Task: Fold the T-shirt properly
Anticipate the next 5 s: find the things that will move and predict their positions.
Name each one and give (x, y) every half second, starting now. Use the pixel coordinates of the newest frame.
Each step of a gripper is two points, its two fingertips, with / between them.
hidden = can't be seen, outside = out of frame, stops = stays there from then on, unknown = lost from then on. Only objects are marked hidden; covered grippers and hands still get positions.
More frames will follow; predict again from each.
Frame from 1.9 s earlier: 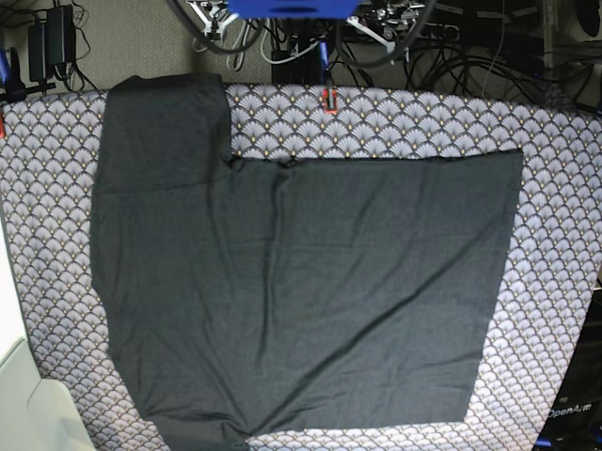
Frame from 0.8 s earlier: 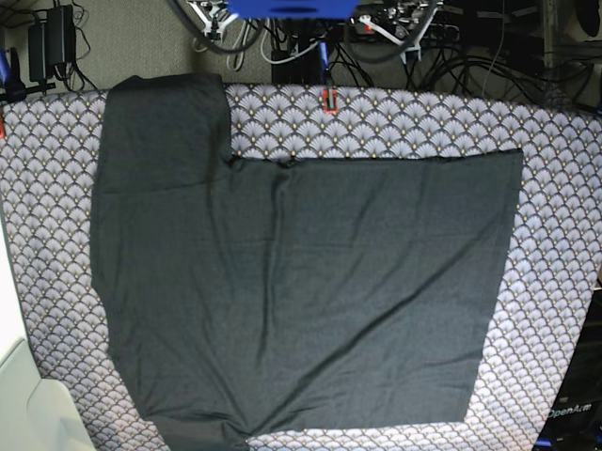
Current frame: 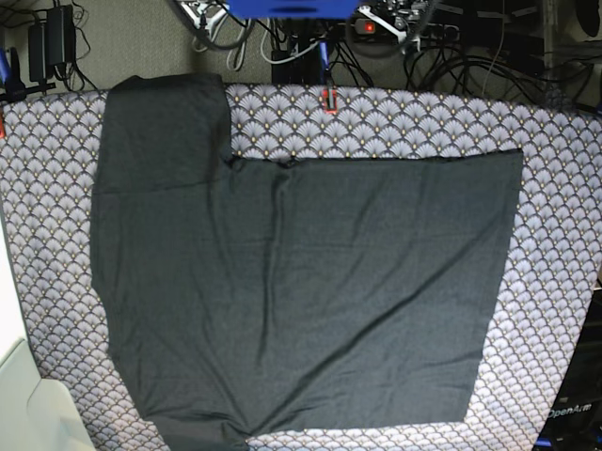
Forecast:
robot's left gripper: (395, 14)/(394, 14) (417, 9)/(416, 9) outside outside (441, 12)/(440, 12) (439, 14)/(438, 13) (440, 17)/(439, 17) (454, 64)/(452, 64) (474, 101)/(454, 98) (498, 122)/(478, 124) (520, 134)/(501, 137)
robot's right gripper: outside outside outside outside (169, 0)/(167, 0) (152, 28)/(151, 28) (130, 44)/(128, 45) (105, 84)/(104, 84) (127, 113)/(104, 116) (132, 139)/(109, 145) (112, 128)/(91, 131)

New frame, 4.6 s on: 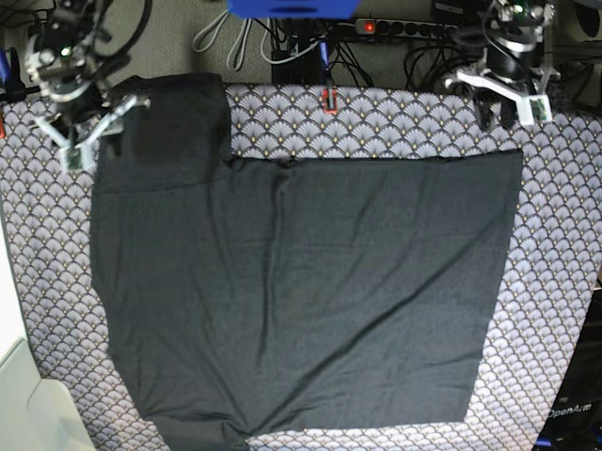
robot's left gripper: (506, 127)/(487, 129) (521, 140)/(502, 144) (543, 155)/(524, 159) (546, 154)/(527, 159) (544, 146)/(526, 152) (541, 158)/(524, 165) (536, 162)/(517, 171) (525, 163)/(506, 170) (513, 167)/(511, 168) (506, 170)/(504, 171) (522, 218)/(520, 219)
robot's right gripper: (119, 149)/(97, 153) (114, 124)/(94, 126) (123, 116)/(103, 117) (111, 130)/(110, 130) (112, 119)/(111, 119) (111, 120)/(110, 120) (111, 121)/(110, 121) (111, 124)/(110, 124) (111, 123)/(110, 123) (95, 147)/(93, 148) (106, 181)/(104, 182)

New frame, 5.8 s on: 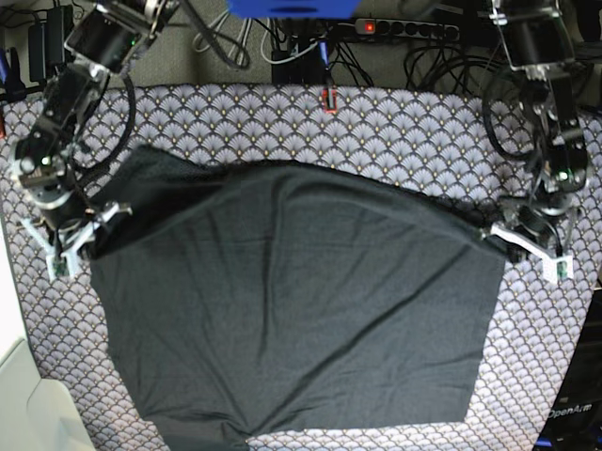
dark grey T-shirt: (281, 301) (281, 325) (281, 330) (281, 336) (282, 342) stops
robot's left gripper: (520, 257)/(518, 257) (524, 291)/(522, 291) (517, 314)/(515, 315) (520, 331)/(518, 332) (520, 342)/(519, 342) (522, 339)/(516, 341) (529, 316)/(508, 324) (507, 261)/(487, 269) (512, 265)/(489, 274) (510, 260)/(488, 270) (499, 264)/(497, 265)
robot's right gripper: (93, 253)/(92, 253) (82, 289)/(81, 289) (88, 318)/(86, 318) (93, 343)/(92, 343) (95, 352)/(93, 352) (103, 352)/(95, 353) (110, 341)/(88, 345) (107, 293)/(86, 298) (99, 290)/(78, 294) (96, 279)/(75, 283) (96, 277)/(75, 282)

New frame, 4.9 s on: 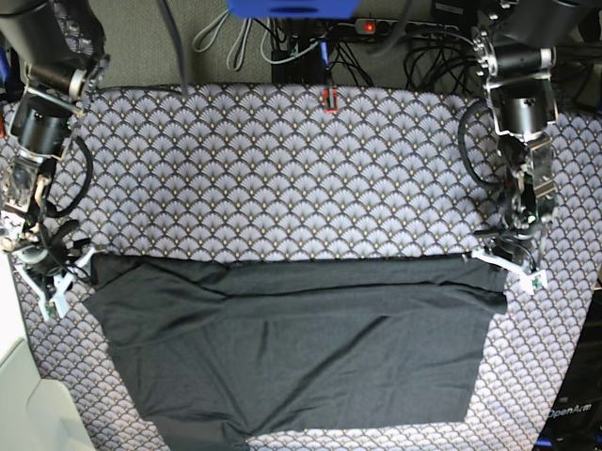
dark grey T-shirt: (282, 342) (282, 342) (282, 342) (283, 333) (282, 314) (281, 287) (280, 273) (280, 267) (280, 261) (281, 253) (281, 247)
robot's left gripper: (499, 264)/(496, 265) (499, 263)/(497, 264) (497, 259)/(495, 260) (500, 254)/(497, 255) (519, 239)/(516, 240) (529, 220)/(526, 220) (533, 201)/(530, 201) (547, 205)/(544, 205) (543, 200)/(540, 200) (537, 175)/(534, 175) (532, 154)/(529, 154)
robot's right gripper: (95, 278)/(74, 282) (112, 258)/(92, 261) (103, 259)/(101, 259) (98, 242)/(95, 243) (85, 217)/(83, 218) (69, 185)/(66, 186) (67, 185)/(64, 186) (48, 188)/(45, 190) (47, 189)/(45, 190) (57, 167)/(54, 168) (65, 140)/(62, 141)

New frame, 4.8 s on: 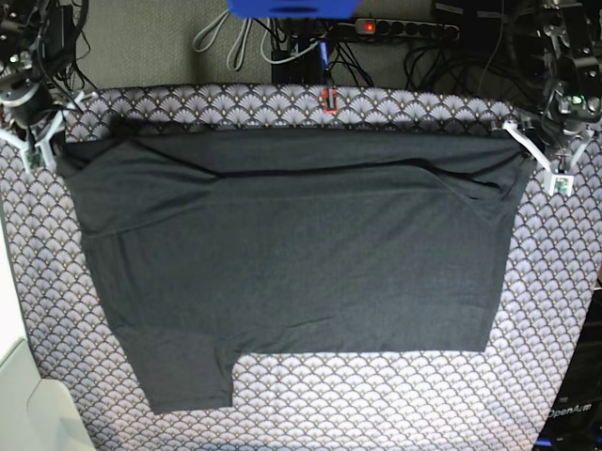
robot's left gripper: (532, 154)/(529, 154) (533, 153)/(530, 153) (525, 152)/(522, 152) (529, 144)/(512, 143) (531, 147)/(511, 146) (560, 250)/(531, 257) (517, 310)/(487, 313) (508, 310)/(479, 315) (504, 296)/(475, 300) (504, 294)/(475, 298) (504, 304)/(475, 309)
robot's right gripper: (63, 151)/(61, 151) (58, 142)/(55, 143) (60, 137)/(58, 138) (69, 121)/(52, 127) (42, 134)/(25, 139) (43, 252)/(26, 254) (98, 319)/(82, 321) (97, 319)/(82, 317) (107, 297)/(92, 295) (107, 289)/(102, 288) (105, 285)/(103, 285)

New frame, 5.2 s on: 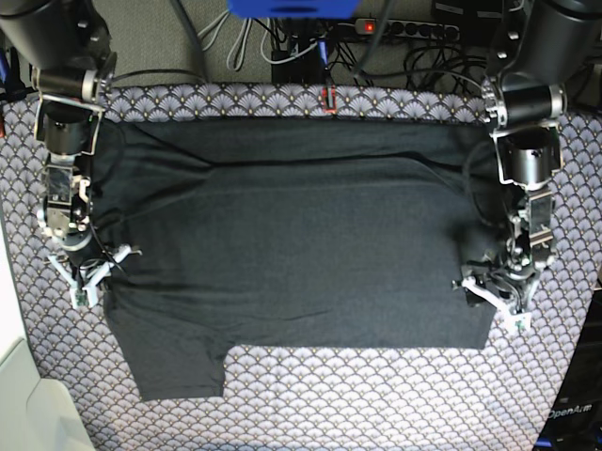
robot's left gripper: (501, 297)/(473, 303) (501, 307)/(474, 316) (506, 300)/(480, 309) (503, 293)/(481, 300) (494, 301)/(492, 301) (498, 304)/(496, 305) (496, 301)/(494, 302) (507, 301)/(505, 301) (514, 318)/(512, 319) (513, 310)/(511, 311) (512, 310)/(511, 310)
robot's right gripper: (111, 285)/(110, 285) (110, 285)/(109, 285) (110, 285)/(109, 285) (110, 282)/(109, 283) (109, 286)/(107, 286) (103, 287)/(102, 287) (106, 291)/(105, 291) (86, 298)/(84, 298) (86, 299)/(84, 299) (74, 288)/(73, 288) (64, 284)/(63, 284)

